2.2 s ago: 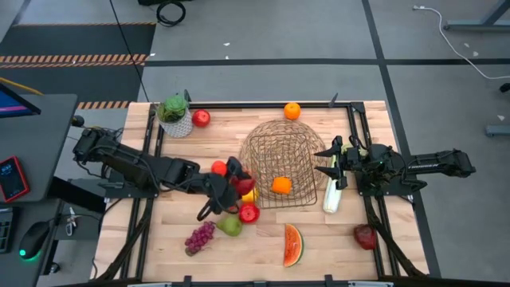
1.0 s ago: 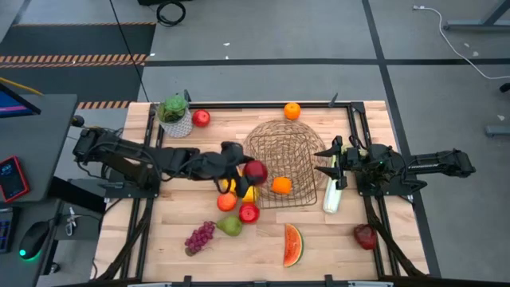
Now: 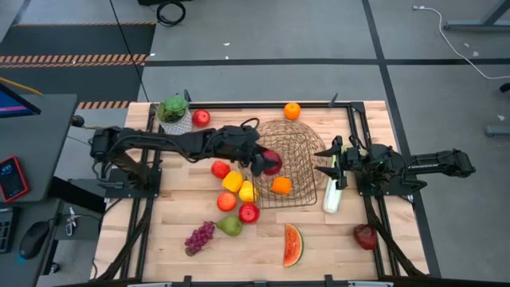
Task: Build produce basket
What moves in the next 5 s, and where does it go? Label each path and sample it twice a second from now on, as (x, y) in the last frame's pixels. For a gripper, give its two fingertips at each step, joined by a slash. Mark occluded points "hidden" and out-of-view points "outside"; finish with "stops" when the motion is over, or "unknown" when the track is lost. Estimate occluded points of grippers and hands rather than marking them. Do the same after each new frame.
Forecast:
dark red apple: (269, 163) (279, 163) (280, 161) (280, 162) stops
robot's left gripper: (271, 152)/(278, 164) (281, 154)/(290, 169) (281, 146)/(289, 164) (282, 150)/(289, 168) (283, 153)/(291, 169) (286, 154)/(292, 172) (287, 154)/(293, 172) (288, 154)/(295, 173) (292, 151)/(299, 170) (294, 148)/(301, 169) (286, 149)/(291, 170)

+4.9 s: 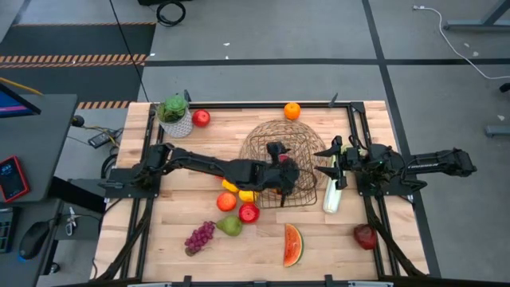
robot's left gripper: (289, 148)/(294, 170) (275, 153)/(282, 173) (263, 164)/(270, 184) (239, 164)/(250, 183) (217, 137)/(230, 157) (209, 144)/(215, 165) (224, 178)/(228, 199) (223, 190)/(234, 207) (217, 197)/(232, 211) (219, 191)/(232, 205) (221, 190)/(232, 206)

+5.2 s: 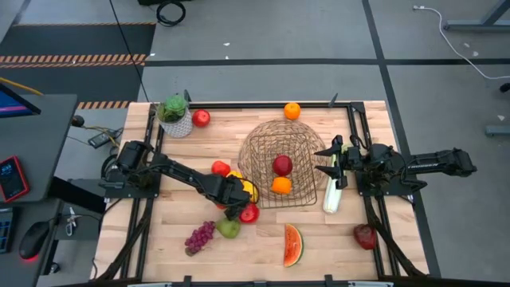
orange-red peach: (225, 200) (223, 198) (219, 194) (233, 188) hidden (270, 179) (276, 184) (280, 183) (281, 185) stops
robot's left gripper: (222, 190)/(232, 207) (224, 190)/(231, 204) (219, 185)/(226, 201) (237, 177)/(242, 195) (264, 170)/(265, 191) (282, 171)/(275, 190) (294, 182)/(282, 195) (296, 184)/(282, 193) (293, 192)/(277, 184) (292, 195)/(282, 178) (291, 196)/(283, 177)

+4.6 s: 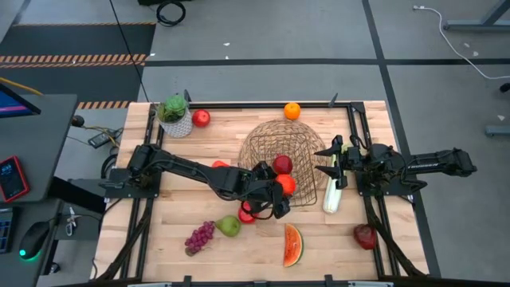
orange-red peach: (284, 185) (285, 182) (286, 168) (275, 150) (269, 147) (271, 152) (273, 156) (273, 154) (274, 151) (269, 149) (267, 149)
robot's left gripper: (292, 195)/(283, 178) (292, 195)/(283, 178) (298, 162)/(284, 173) (283, 136)/(284, 158) (269, 139)/(275, 159) (279, 156)/(280, 176) (280, 151)/(281, 162) (279, 146)/(281, 155) (280, 147)/(285, 157) (272, 135)/(283, 150) (266, 139)/(275, 156)

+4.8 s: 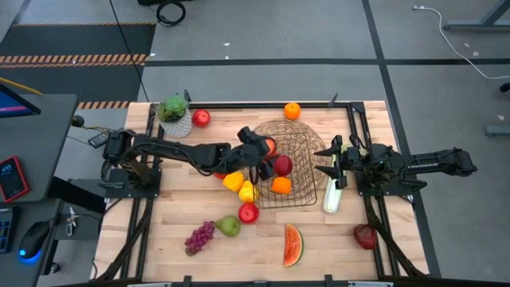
dark red apple: (282, 165) (282, 165) (282, 165) (287, 166) (293, 165) stops
orange-red peach: (265, 148) (269, 150) (271, 156) (269, 166) (271, 169) stops
robot's left gripper: (268, 137)/(278, 154) (271, 144)/(279, 161) (267, 152)/(274, 169) (270, 157)/(275, 173) (277, 157)/(282, 174) (279, 157)/(284, 173) (279, 157)/(284, 173) (280, 157)/(286, 176) (286, 154)/(289, 173) (287, 154)/(290, 174) (284, 148)/(288, 169)

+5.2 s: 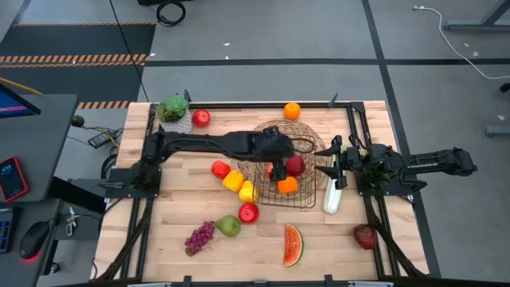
red bell pepper: (220, 169) (220, 169) (220, 169) (220, 169) (220, 169) (220, 169) (220, 169) (224, 165) (239, 164) (260, 176) (265, 175)
robot's left gripper: (285, 145)/(288, 166) (263, 132)/(267, 154) (233, 127)/(242, 146) (222, 156)/(222, 175) (223, 158)/(220, 177) (223, 162)/(221, 180) (223, 165)/(220, 181) (221, 160)/(219, 175) (244, 152)/(242, 169) (267, 167)/(260, 185) (272, 174)/(259, 178)

